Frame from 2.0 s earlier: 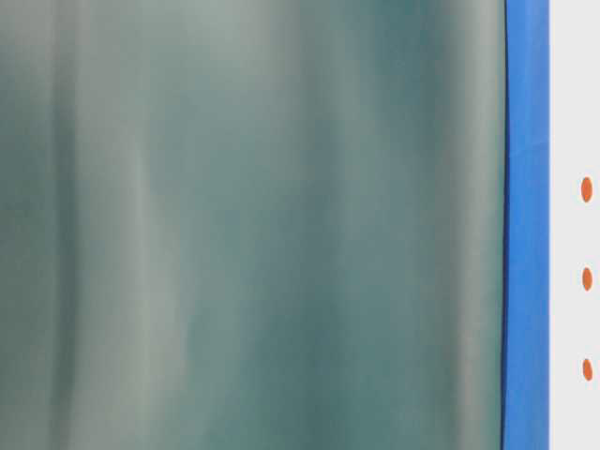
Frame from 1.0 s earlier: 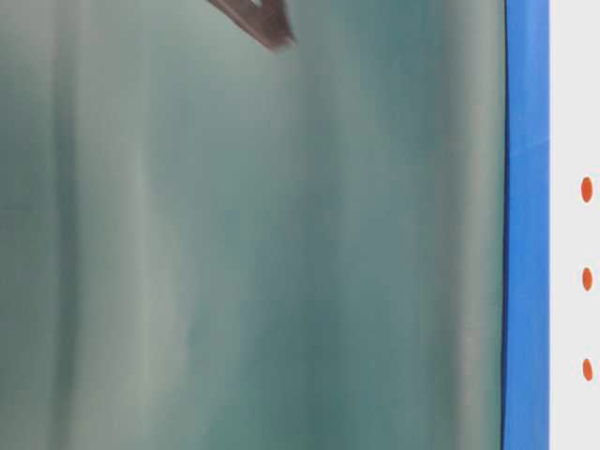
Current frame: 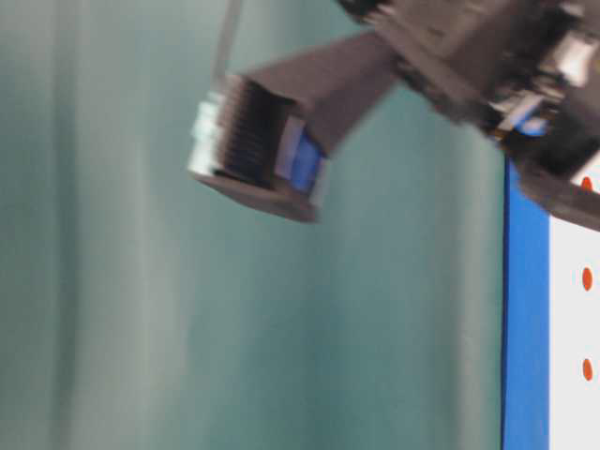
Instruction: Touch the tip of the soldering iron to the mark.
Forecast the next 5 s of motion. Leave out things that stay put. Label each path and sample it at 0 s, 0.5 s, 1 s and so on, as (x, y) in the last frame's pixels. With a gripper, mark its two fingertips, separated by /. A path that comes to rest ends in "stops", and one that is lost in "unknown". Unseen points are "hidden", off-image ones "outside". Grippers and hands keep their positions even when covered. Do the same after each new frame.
red-handled soldering iron: hidden hidden hidden hidden (467, 225) (438, 223) (391, 225) (384, 220) (399, 201) (425, 175) (429, 171)
black robot gripper: outside outside outside outside (502, 177)/(484, 190) (471, 179)/(456, 194) (414, 198)/(404, 207) (406, 196)/(396, 204) (419, 176)/(410, 183) (440, 147)/(433, 155) (443, 142)/(436, 150)

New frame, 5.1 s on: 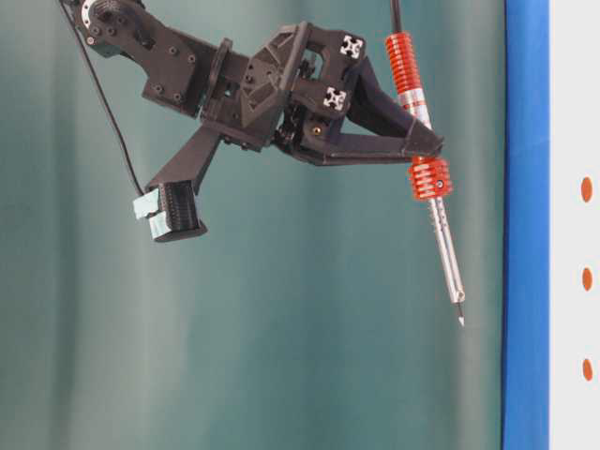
red-handled soldering iron: (429, 172) (473, 189) (517, 207) (543, 217) (543, 217) (541, 218) (446, 219) (407, 204) (417, 150) (420, 99) (420, 99)
black robot gripper: (443, 142)/(436, 150) (488, 159)/(480, 167) (532, 176)/(524, 185) (559, 187)/(551, 195) (560, 187)/(551, 195) (558, 187)/(550, 195) (463, 192)/(455, 200) (423, 176)/(416, 185) (432, 120)/(425, 129) (434, 67)/(427, 77) (434, 67)/(427, 77)

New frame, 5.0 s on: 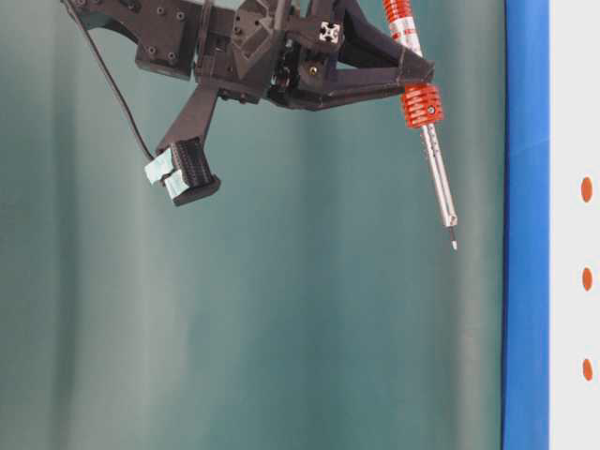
red-handled soldering iron: (420, 99) (421, 102) (473, 115) (532, 127) (542, 128) (543, 127) (543, 128) (485, 130) (421, 130) (380, 127) (391, 51)
black robot gripper: (434, 67)/(427, 77) (435, 70)/(428, 80) (488, 82)/(481, 92) (548, 94)/(540, 105) (559, 95)/(550, 105) (560, 94)/(551, 104) (560, 95)/(551, 105) (502, 98)/(494, 108) (437, 100)/(429, 109) (395, 99)/(387, 109) (403, 11)/(396, 21)

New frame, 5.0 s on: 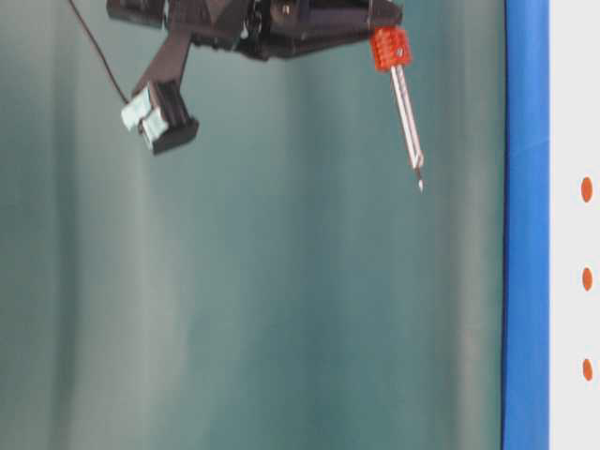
red-handled soldering iron: (391, 51) (389, 39) (401, 38) (458, 42) (528, 47) (549, 49) (549, 49) (509, 54) (467, 60) (438, 63) (431, 60)
black robot gripper: (403, 10)/(397, 20) (400, 0)/(393, 4) (412, 0)/(404, 3) (467, 0)/(458, 6) (538, 4)/(529, 12) (561, 6)/(552, 15) (562, 6)/(552, 15) (523, 11)/(513, 20) (483, 17)/(473, 26) (457, 21)/(448, 29) outside

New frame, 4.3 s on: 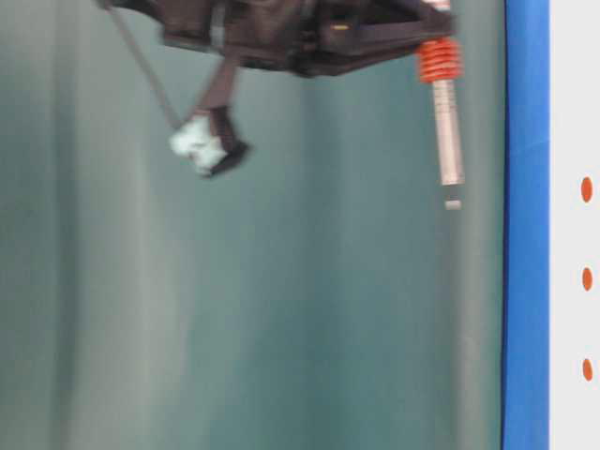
red-handled soldering iron: (441, 64) (434, 61) (427, 59) (420, 56) (440, 133) (459, 210) (502, 261) hidden hidden hidden hidden
black robot gripper: (457, 21)/(448, 29) outside outside outside outside outside (547, 220)/(527, 226) outside outside outside outside

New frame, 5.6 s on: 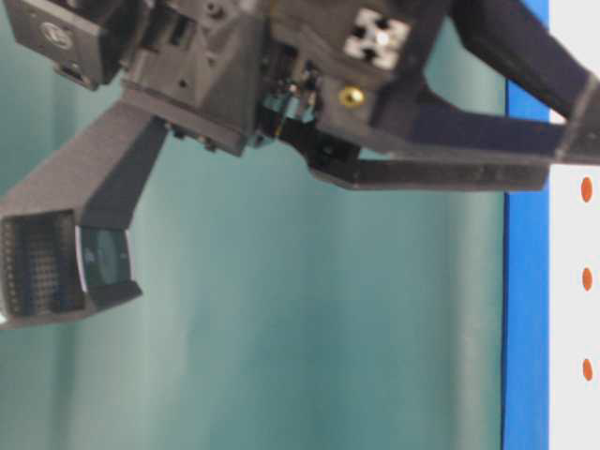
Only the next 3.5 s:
black robot gripper: (598, 141)/(547, 175) (558, 182)/(500, 196) (446, 190)/(413, 190) (360, 141)/(335, 145) outside outside outside outside

